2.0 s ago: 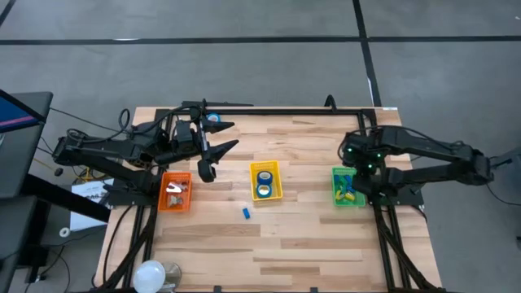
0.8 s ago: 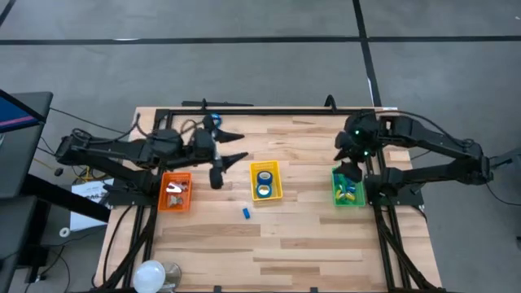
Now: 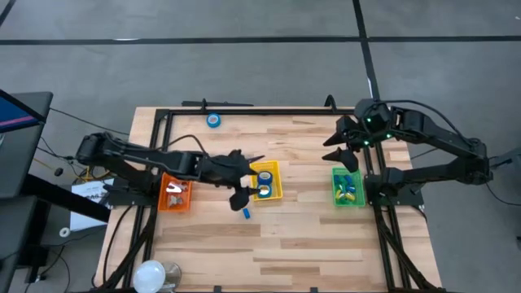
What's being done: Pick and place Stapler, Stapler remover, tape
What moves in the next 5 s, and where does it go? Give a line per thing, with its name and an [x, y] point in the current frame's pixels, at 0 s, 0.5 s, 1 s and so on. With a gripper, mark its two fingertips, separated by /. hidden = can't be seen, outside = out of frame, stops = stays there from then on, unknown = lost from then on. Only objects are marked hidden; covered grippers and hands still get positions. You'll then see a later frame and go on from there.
small blue stapler: [246, 213] [246, 213] [246, 213] hidden hidden hidden hidden hidden [248, 198] [255, 184] [266, 158]
robot's left gripper: [258, 176]/[261, 192] [250, 200]/[251, 216] [243, 206]/[246, 222] [244, 205]/[248, 221] [245, 204]/[249, 219] [246, 206]/[249, 218] [246, 209]/[249, 218] [247, 210]/[249, 218] [250, 203]/[252, 212] [257, 182]/[259, 190] [269, 156]/[271, 163]
robot's right gripper: [323, 158]/[323, 146] [318, 160]/[319, 148] [316, 161]/[317, 149] [315, 160]/[317, 148] [315, 160]/[317, 148] [315, 160]/[317, 148] [315, 160]/[317, 148] [315, 160]/[317, 148] [315, 160]/[317, 148] [309, 160]/[309, 146] [297, 147]/[297, 130]

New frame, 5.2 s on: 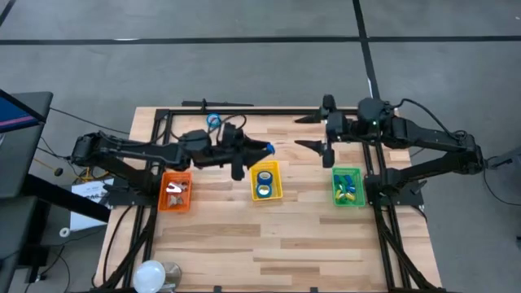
small blue stapler: [270, 148] [268, 136] [268, 133] [268, 133] [268, 134] [268, 136] [269, 136] [276, 138] [289, 148] [307, 157] [325, 168]
robot's left gripper: [270, 145]/[271, 152] [267, 132]/[266, 137] [267, 129]/[266, 134] [267, 129]/[266, 134] [267, 130]/[266, 134] [267, 130]/[266, 134] [262, 124]/[259, 132] [243, 114]/[240, 124] [246, 119]/[245, 127] stops
robot's right gripper: [295, 141]/[295, 123] [292, 138]/[293, 119] [268, 148]/[269, 128] [260, 144]/[262, 124] [260, 139]/[261, 130] [260, 139]/[261, 131] [260, 138]/[261, 133] [267, 137]/[268, 131] [281, 152]/[281, 148] [303, 162]/[303, 157] [323, 171]/[323, 167]

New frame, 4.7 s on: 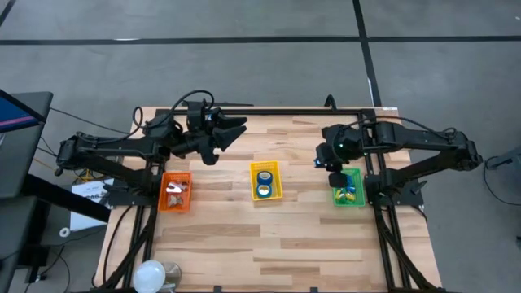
small blue stapler: [317, 162] [331, 172] hidden hidden hidden [354, 192] stops
robot's left gripper: [246, 119]/[245, 127] [246, 119]/[245, 127] [246, 119]/[245, 127] [246, 119]/[245, 127] [246, 119]/[245, 127] [246, 119]/[245, 127] [246, 119]/[245, 128] [249, 115]/[250, 125] [238, 105]/[245, 115] [226, 100]/[234, 111] [222, 93]/[231, 105]
robot's right gripper: [315, 166]/[314, 162] [327, 174]/[327, 171] [340, 181]/[340, 177] [339, 181]/[339, 177] [339, 183]/[339, 176] [336, 182]/[335, 172] [314, 162]/[316, 150] [305, 150]/[308, 137] [306, 139]/[310, 128] [310, 134]/[314, 123] [313, 126]/[317, 116]

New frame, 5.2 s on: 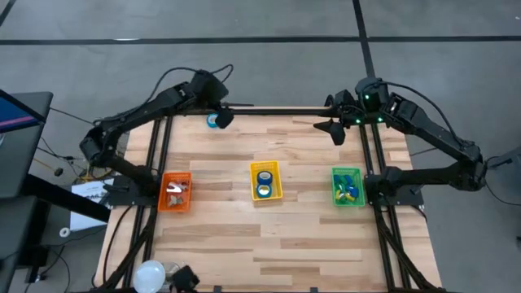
robot's left gripper: [225, 97]/[233, 109] [215, 111]/[223, 123] [211, 116]/[222, 126] [212, 117]/[221, 127] [213, 122]/[224, 131] [216, 118]/[226, 126] [214, 118]/[224, 125] [214, 122]/[224, 128] [216, 123]/[222, 127] [217, 124]/[220, 126] [218, 117]/[220, 117]
robot's right gripper: [314, 126]/[317, 116] [313, 132]/[316, 121] stops

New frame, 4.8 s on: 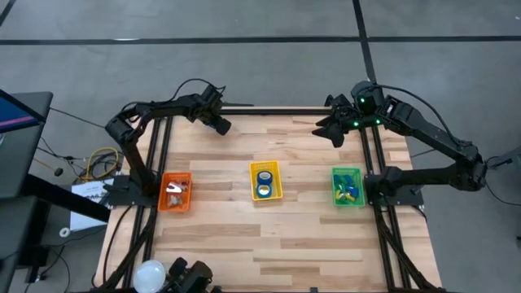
light blue tape roll: [213, 120] [219, 107] [233, 110] [255, 137] [261, 157] [267, 172] [266, 178] stops
robot's left gripper: [218, 122]/[219, 123] [221, 108]/[222, 109] [236, 114]/[237, 115] [256, 141]/[257, 143] [262, 161]/[262, 164] [269, 176]/[269, 178] [268, 183]/[268, 184] [268, 176]/[269, 179] [268, 174]/[269, 181] [264, 152]/[266, 160] [258, 141]/[259, 147]

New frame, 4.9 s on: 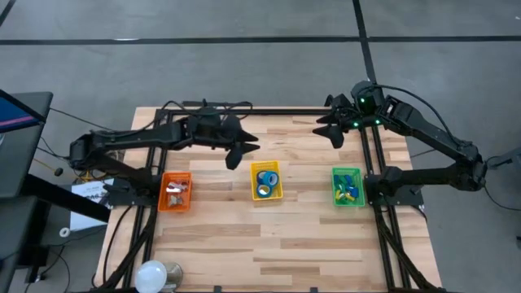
robot's left gripper: [259, 141]/[260, 147] [259, 151]/[259, 153] [259, 156]/[259, 156] [257, 161]/[257, 161] [227, 176]/[227, 176] [210, 191]/[210, 191] [206, 195]/[206, 195] [204, 193]/[204, 193] [204, 185]/[204, 185] stops

